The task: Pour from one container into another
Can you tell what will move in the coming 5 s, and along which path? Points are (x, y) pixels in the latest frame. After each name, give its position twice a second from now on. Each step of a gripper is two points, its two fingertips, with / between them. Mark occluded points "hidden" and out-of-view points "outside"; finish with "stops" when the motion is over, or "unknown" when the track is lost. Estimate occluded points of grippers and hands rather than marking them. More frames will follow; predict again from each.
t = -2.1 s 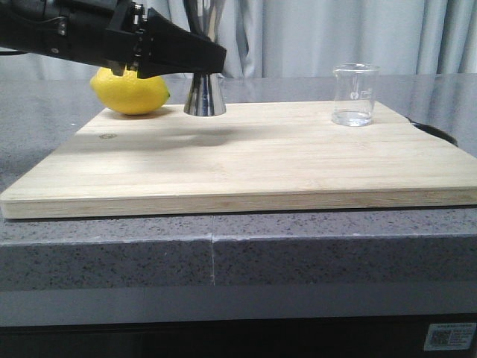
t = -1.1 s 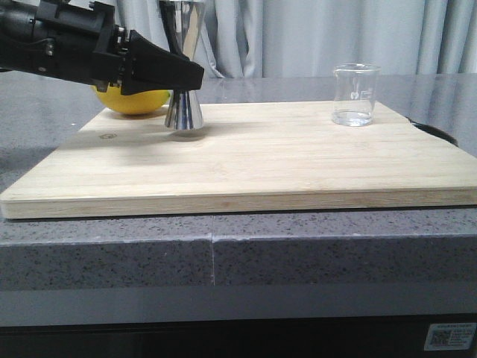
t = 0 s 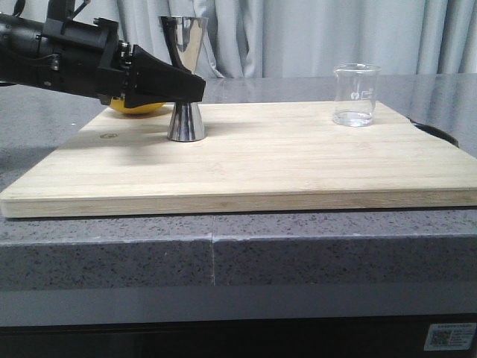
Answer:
robot's left gripper: (202, 91)/(204, 92) (202, 91)/(204, 93) (202, 93)/(204, 95) (200, 96)/(204, 101) (200, 96)/(205, 101) (198, 92)/(202, 97) (167, 75)/(169, 80) (115, 26)/(116, 26) outside outside outside

